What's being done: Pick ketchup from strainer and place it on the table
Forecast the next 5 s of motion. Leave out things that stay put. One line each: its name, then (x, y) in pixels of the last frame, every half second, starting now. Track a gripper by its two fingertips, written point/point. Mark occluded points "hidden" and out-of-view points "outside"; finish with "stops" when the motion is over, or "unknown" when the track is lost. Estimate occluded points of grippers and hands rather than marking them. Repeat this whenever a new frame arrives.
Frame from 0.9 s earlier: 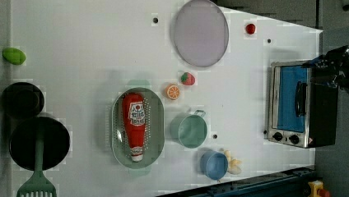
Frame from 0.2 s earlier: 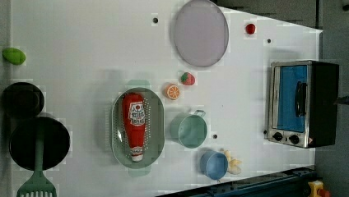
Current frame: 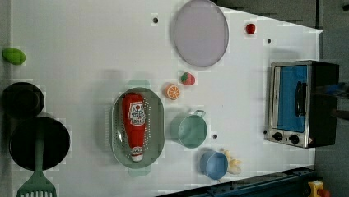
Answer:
red ketchup bottle: (135, 125) (135, 125) (135, 125) (135, 125) (135, 125) (135, 125) (136, 124) (144, 126) (160, 132) (197, 115) (251, 94)
robot gripper: (313, 91)/(331, 113) (219, 120)/(230, 129) (159, 134)/(167, 139) (141, 133)/(151, 138) (133, 129)/(147, 132) (126, 125)/(142, 127) (126, 122)/(140, 124) (135, 123)/(146, 124) (150, 126)/(161, 128) (189, 109)/(199, 111) (244, 87)/(254, 89)

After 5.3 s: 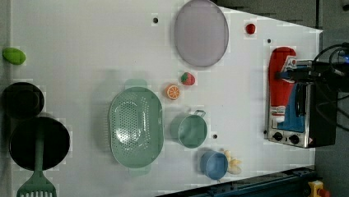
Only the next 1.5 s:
red ketchup bottle: (282, 82) (278, 99) (250, 102) (228, 106)
robot gripper: (275, 75)/(286, 77) (273, 91)/(283, 93) (245, 96)/(254, 97) (233, 99)/(247, 102)

